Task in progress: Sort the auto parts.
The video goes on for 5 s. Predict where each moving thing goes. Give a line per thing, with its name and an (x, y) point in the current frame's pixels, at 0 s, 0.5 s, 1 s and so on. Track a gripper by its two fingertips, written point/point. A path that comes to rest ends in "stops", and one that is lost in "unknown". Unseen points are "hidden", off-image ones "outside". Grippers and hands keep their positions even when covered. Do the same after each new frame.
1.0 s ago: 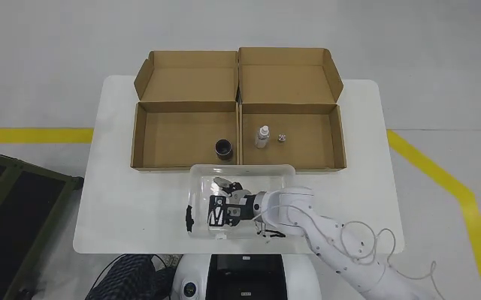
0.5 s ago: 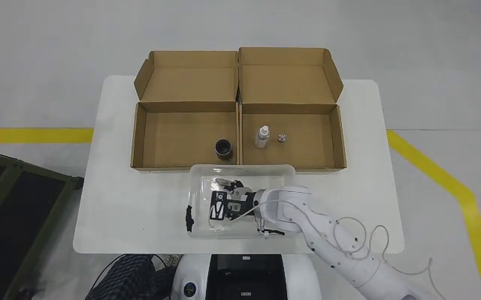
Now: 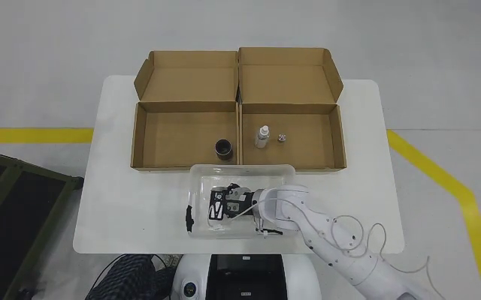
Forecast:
silver cylindrical metal part: hidden (213, 197) (208, 195) (211, 179) (230, 162) (249, 145) (245, 139) (227, 140) (212, 139) (204, 136) hidden
robot's right gripper: (213, 208)/(214, 192) (209, 206)/(210, 192) (203, 207)/(204, 191) (202, 188)/(206, 169) (216, 162)/(224, 142) (241, 150)/(251, 128) (243, 145)/(252, 124) (217, 150)/(224, 132) (201, 148)/(207, 133) (196, 143)/(202, 130) (195, 146)/(201, 134)

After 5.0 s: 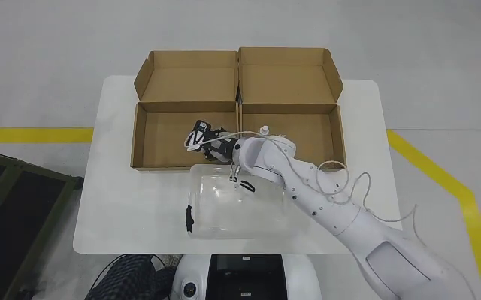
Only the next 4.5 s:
robot's right gripper: (195, 146)/(201, 134) (195, 147)/(200, 136) (195, 150)/(199, 138) (195, 152)/(201, 136) (185, 149)/(192, 129) (195, 158)/(219, 108) (235, 158)/(270, 114) (295, 165)/(339, 130) (336, 173)/(388, 147) (348, 176)/(402, 153)

